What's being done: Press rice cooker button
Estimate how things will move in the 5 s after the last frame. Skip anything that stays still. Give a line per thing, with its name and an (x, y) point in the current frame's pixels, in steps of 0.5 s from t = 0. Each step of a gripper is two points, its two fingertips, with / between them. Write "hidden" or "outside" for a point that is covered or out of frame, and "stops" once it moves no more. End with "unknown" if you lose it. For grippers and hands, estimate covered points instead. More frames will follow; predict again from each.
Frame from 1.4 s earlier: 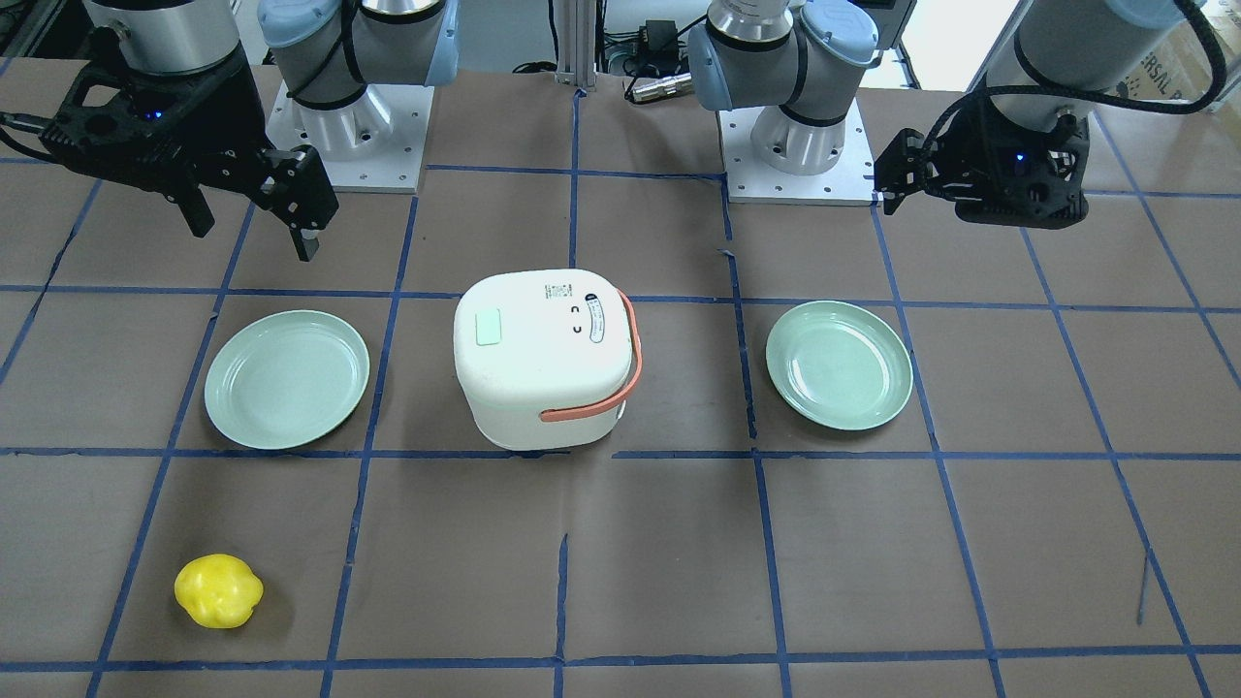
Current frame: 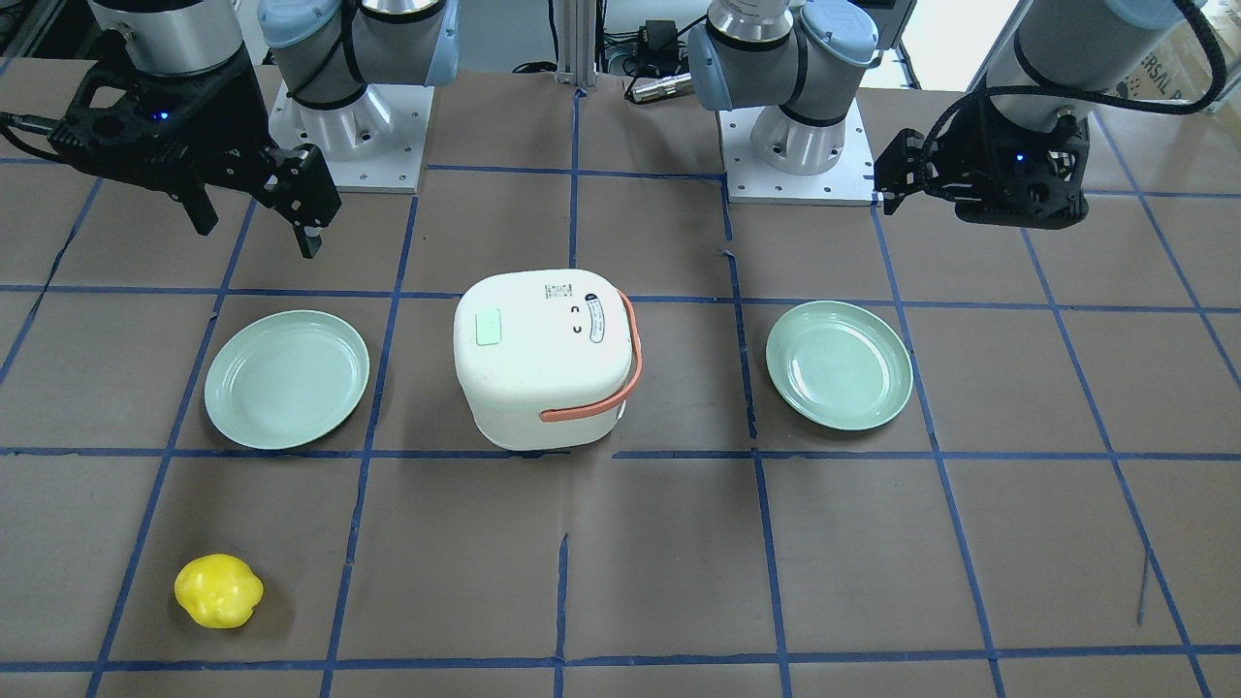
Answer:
white rice cooker lid: (543, 334) (543, 334) (543, 334) (543, 334) (543, 334) (543, 334) (543, 334) (543, 333) (543, 332) (571, 298) (602, 279)
robot's right gripper: (308, 252)/(213, 229) (312, 252)/(218, 229) (354, 249)/(266, 232) (467, 248)/(410, 242) (493, 280)/(491, 280) (482, 298)/(481, 298) (484, 311)/(484, 311) (485, 316)/(484, 316) (478, 317)/(477, 317) (457, 305)/(412, 302) (402, 284)/(310, 271)

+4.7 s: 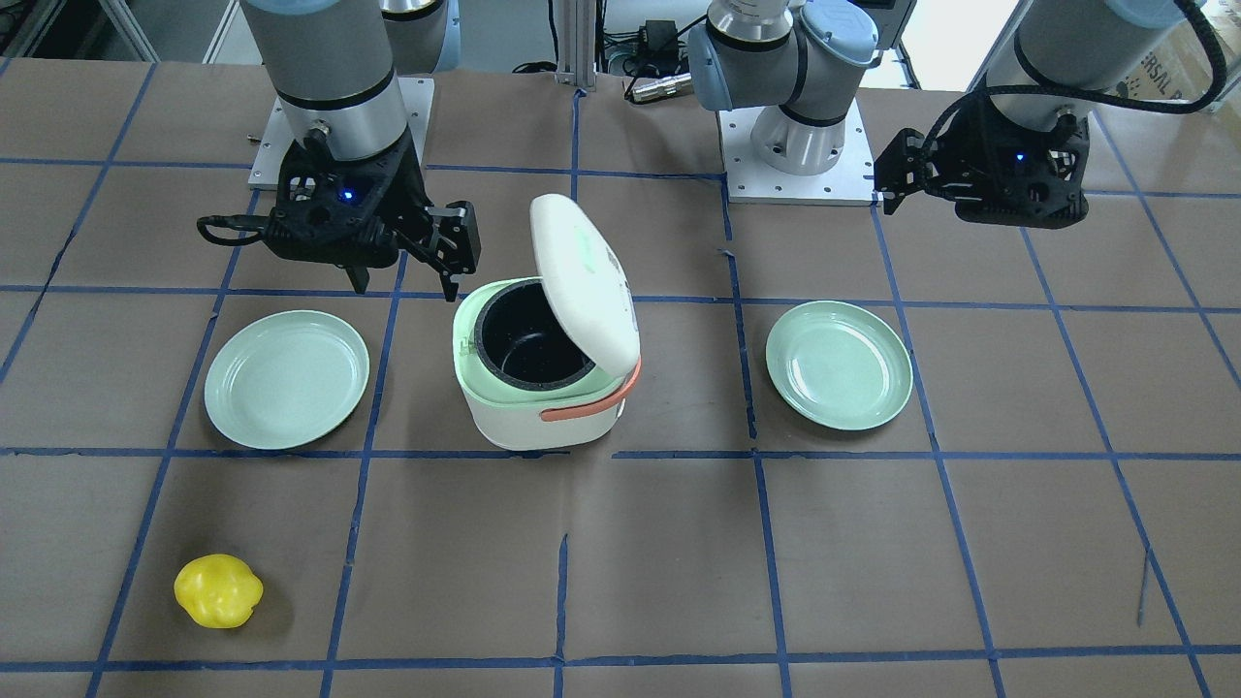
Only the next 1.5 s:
white rice cooker lid: (584, 283) (616, 276) stops
robot's right gripper: (444, 296)/(369, 288) (378, 273)/(285, 259) (377, 258)/(283, 244) (379, 256)/(285, 242)

